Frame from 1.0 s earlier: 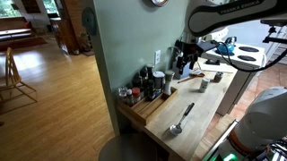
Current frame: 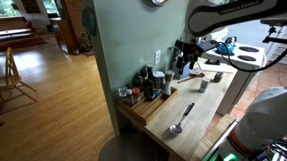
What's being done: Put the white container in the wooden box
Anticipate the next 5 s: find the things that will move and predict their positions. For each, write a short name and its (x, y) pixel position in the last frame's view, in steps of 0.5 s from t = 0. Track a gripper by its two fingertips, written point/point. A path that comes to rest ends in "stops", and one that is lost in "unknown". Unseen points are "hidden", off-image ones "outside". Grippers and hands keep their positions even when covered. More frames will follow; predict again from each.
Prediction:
white cylindrical container: (204, 85) (204, 85) (204, 85) (204, 85) (204, 85) (204, 85) (204, 85) (205, 84) (204, 81) (202, 77) (198, 75)
gripper: (191, 69)/(181, 74) (200, 69)/(189, 72) (208, 77)/(196, 78) (213, 83)/(199, 83) (213, 86)/(200, 85) (213, 86)/(200, 84) (211, 85)/(200, 83) (209, 85)/(202, 84) (210, 80)/(202, 79) (208, 74)/(200, 75) (203, 72)/(196, 74)

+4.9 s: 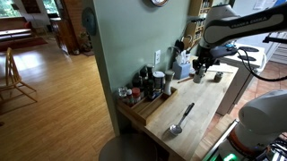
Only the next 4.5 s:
white cylindrical container: (199, 75) (196, 75) (190, 80) (177, 85) (164, 89) (160, 94) (159, 98) stops
gripper: (204, 72)/(197, 74) (202, 72)/(195, 74) (194, 76)/(188, 80) (178, 82)/(173, 86) (165, 85)/(161, 90) (163, 90)/(158, 95) (162, 93)/(158, 97) (162, 94)/(156, 99) (168, 93)/(160, 100) (191, 96)/(181, 100)

